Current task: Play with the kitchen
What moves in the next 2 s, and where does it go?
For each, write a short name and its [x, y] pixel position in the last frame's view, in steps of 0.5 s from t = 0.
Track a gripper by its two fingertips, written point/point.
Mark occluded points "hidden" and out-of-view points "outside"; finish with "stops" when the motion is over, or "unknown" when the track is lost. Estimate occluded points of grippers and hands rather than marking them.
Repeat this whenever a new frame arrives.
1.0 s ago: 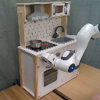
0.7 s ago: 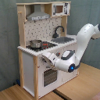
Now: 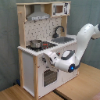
gripper: [44, 59]/[44, 59] [44, 59]/[44, 59] [43, 56]/[45, 63] [46, 60]/[48, 67] [48, 60]/[50, 67]

